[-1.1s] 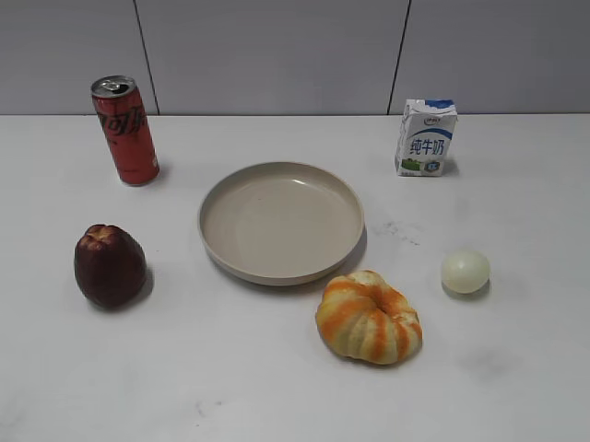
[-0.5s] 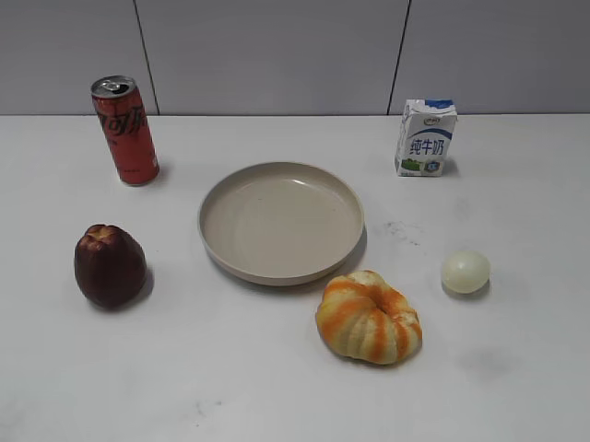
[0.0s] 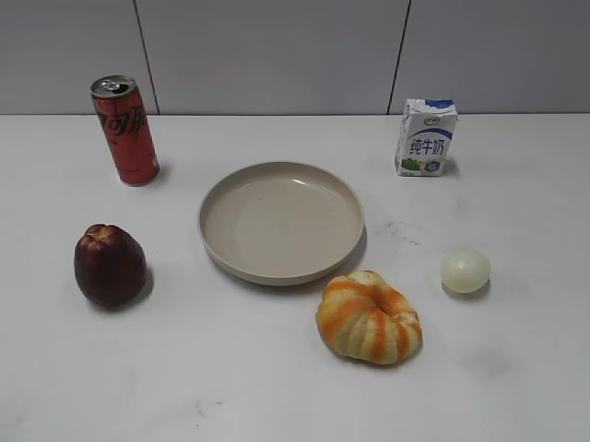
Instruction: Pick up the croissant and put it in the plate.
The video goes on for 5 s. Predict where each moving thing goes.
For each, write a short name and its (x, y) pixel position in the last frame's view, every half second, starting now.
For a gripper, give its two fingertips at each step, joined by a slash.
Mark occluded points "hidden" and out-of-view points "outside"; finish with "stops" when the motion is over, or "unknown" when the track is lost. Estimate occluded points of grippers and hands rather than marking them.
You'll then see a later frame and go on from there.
orange-striped croissant: (369, 318) (369, 318) (369, 318) (370, 318) (378, 292) (344, 200) (297, 182) (290, 202) (283, 222) (280, 228) (280, 228)
robot's right gripper: outside (387, 226)/(442, 202) (324, 324)/(373, 289) (332, 347)/(369, 318) (347, 312)/(364, 298) (295, 172)/(313, 160) (262, 197)/(275, 185) (246, 226)/(283, 192) (275, 118)/(325, 84) (450, 85)/(514, 59) outside

